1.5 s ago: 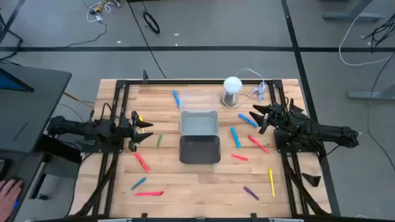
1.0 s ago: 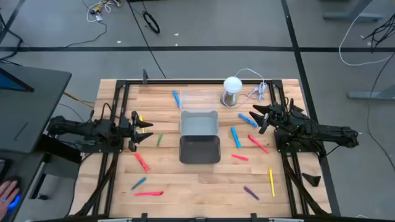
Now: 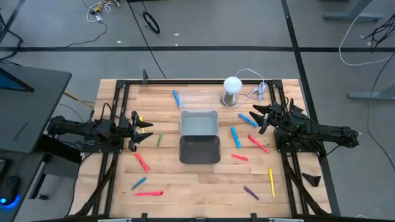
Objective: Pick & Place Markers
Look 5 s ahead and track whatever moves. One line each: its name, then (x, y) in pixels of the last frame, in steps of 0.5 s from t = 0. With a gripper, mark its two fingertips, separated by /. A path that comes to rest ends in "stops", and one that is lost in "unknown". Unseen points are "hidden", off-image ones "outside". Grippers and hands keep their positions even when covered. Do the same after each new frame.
robot's left gripper: (154, 125)/(153, 133) (154, 125)/(154, 133) (153, 124)/(153, 132) (153, 124)/(153, 131) (148, 121)/(148, 129) (145, 113)/(146, 121) (149, 108)/(152, 115) (146, 109)/(150, 116) (147, 121)/(153, 123) (148, 128)/(156, 130) (151, 128)/(159, 130)

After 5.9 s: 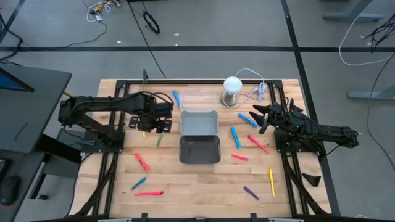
robot's left gripper: (151, 132)/(159, 133) (149, 137)/(157, 138) (153, 139)/(160, 140) (155, 139)/(162, 141) (157, 139)/(165, 141) (161, 139)/(168, 141) (162, 141)/(166, 141) (164, 141)/(166, 142) (164, 140)/(165, 140) (157, 144)/(158, 145) (158, 141)/(158, 142)

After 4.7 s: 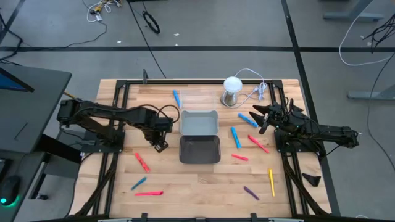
robot's left gripper: (157, 141)/(158, 142) (156, 140)/(156, 142) (157, 143)/(157, 144) (175, 144)/(175, 145) (189, 145)/(189, 146) (196, 150)/(196, 151) (199, 154)/(199, 156) (198, 156)/(198, 157) (199, 156)/(199, 160) (199, 154)/(199, 161) (199, 149)/(200, 156)

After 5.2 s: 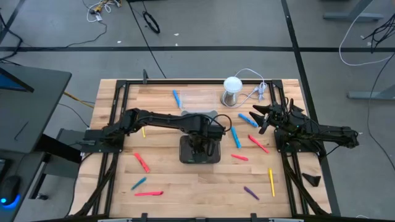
robot's left gripper: (196, 147)/(197, 153) (195, 146)/(199, 151) (194, 146)/(199, 152) (191, 154)/(195, 160) (175, 160)/(180, 166) (158, 167)/(163, 173) (144, 176)/(149, 182) (134, 181)/(138, 187) stops

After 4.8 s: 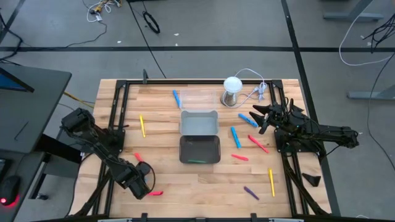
robot's left gripper: (136, 180)/(140, 186) (137, 181)/(140, 186) (138, 183)/(139, 185) (138, 179)/(139, 181) (144, 177)/(144, 178) (143, 173)/(143, 174) (148, 168)/(148, 170) (167, 161)/(167, 163) (186, 153)/(186, 155) (194, 148)/(194, 150) (193, 151)/(193, 152)

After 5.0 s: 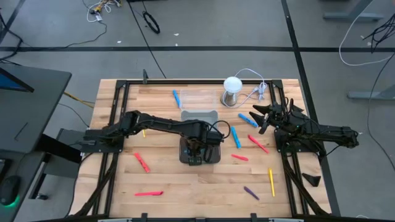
robot's left gripper: (193, 151)/(193, 152) (195, 154)/(195, 156) (194, 155)/(194, 157) (194, 154)/(195, 157) (196, 150)/(197, 155) (201, 148)/(202, 154) (200, 151)/(201, 157) (192, 161)/(193, 167) (175, 172)/(176, 179) (158, 180)/(159, 187) (148, 187)/(147, 194)

